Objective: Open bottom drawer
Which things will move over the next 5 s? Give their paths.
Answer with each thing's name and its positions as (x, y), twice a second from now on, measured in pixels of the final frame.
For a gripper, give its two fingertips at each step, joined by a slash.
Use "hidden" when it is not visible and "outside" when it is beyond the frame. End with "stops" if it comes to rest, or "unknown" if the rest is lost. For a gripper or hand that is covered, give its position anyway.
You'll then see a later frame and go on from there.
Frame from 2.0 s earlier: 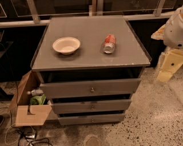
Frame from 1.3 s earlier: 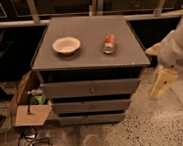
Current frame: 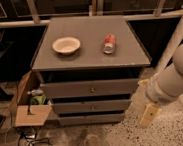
robot gripper with yellow fingers: (142, 127)/(138, 83) (139, 137)/(138, 94) (138, 140)/(138, 98) (135, 145)/(136, 108) (132, 145)/(133, 114) (129, 145)/(131, 118) (126, 145)/(128, 125) (121, 145)/(126, 126) (120, 145)/(125, 125) (118, 145)/(124, 124) (117, 145)/(123, 122)

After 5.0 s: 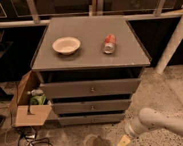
robot gripper with yellow fingers: (117, 145)/(123, 122) (115, 145)/(120, 122) (113, 145)/(119, 121) (112, 144)/(117, 120) (109, 142)/(116, 120) (106, 140)/(114, 119) (106, 140)/(114, 119) (104, 137)/(113, 118) (103, 135)/(112, 117) (103, 134)/(111, 116) (102, 132)/(111, 114)

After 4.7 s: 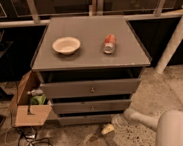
gray wooden drawer with knob: (92, 118) (92, 118) (92, 118) (92, 118) (92, 118) (92, 119) (92, 119) (92, 120) stops
robot gripper with yellow fingers: (102, 133)/(111, 115) (102, 131)/(111, 113) (102, 130)/(111, 113) (102, 130)/(110, 113) (101, 131)/(110, 114) (101, 131)/(110, 114) (102, 132)/(110, 115) (103, 133)/(111, 116) (106, 139)/(115, 121) (111, 145)/(121, 129) (110, 145)/(120, 130)

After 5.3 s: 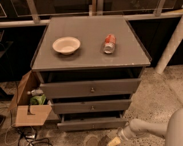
gray wooden drawer with knob: (92, 121) (92, 121) (92, 121) (92, 121) (92, 121) (92, 122) (92, 123) (92, 123) (92, 125) stops
robot gripper with yellow fingers: (108, 145)/(118, 128) (104, 139)/(114, 121) (103, 134)/(112, 117) (103, 134)/(111, 117) (103, 133)/(111, 117) (103, 134)/(111, 118) (103, 136)/(111, 120) (104, 136)/(111, 121) (107, 140)/(114, 125) (109, 144)/(117, 128) (112, 145)/(119, 131)

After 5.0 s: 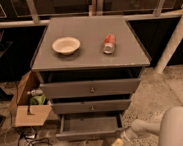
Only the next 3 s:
gray wooden drawer with knob: (92, 127) (92, 127) (92, 127) (92, 127) (92, 127) (92, 128) (93, 131)
robot gripper with yellow fingers: (112, 145)/(119, 131) (109, 143)/(117, 125) (107, 142)/(116, 124) (107, 141)/(115, 125) (107, 142)/(114, 126) (108, 145)/(116, 130) (110, 145)/(117, 133)

